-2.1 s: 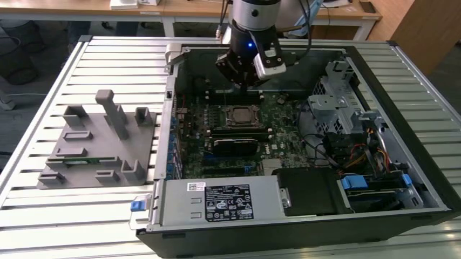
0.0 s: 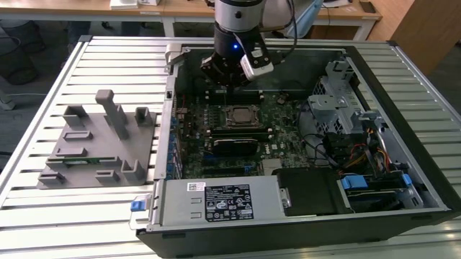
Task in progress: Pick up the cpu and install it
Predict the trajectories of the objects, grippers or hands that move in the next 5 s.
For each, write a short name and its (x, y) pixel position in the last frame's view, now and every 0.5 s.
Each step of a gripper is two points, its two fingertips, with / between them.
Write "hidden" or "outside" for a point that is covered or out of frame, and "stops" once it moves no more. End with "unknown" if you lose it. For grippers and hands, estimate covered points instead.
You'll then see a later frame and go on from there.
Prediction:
gripper: (230, 99)/(229, 99) (226, 100)/(226, 100) (222, 100)/(222, 100) (219, 99)/(219, 99) (219, 97)/(218, 97) (218, 95)/(218, 95) (218, 94)/(217, 94) (218, 92)/(218, 92) (220, 92)/(220, 92) (223, 92)/(223, 92) (228, 92)/(228, 92)

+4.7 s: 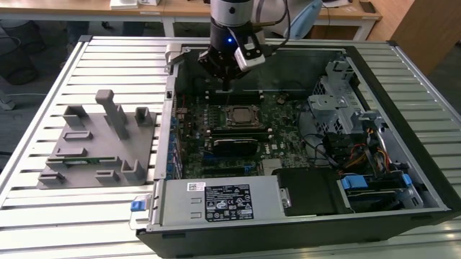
gripper: (225, 92)/(225, 92) (230, 92)/(229, 92) (230, 92)/(230, 92) (230, 92)/(230, 92) (230, 93)/(230, 93) (230, 94)/(230, 94) (233, 95)/(233, 95) (235, 96)/(235, 96) stops

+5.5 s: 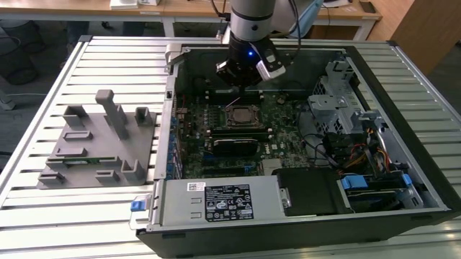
gripper: (240, 98)/(239, 98) (241, 98)/(241, 98) (242, 98)/(242, 98) (243, 99)/(243, 99) (244, 100)/(244, 100) (245, 102)/(244, 102) (245, 103)/(244, 103) stops

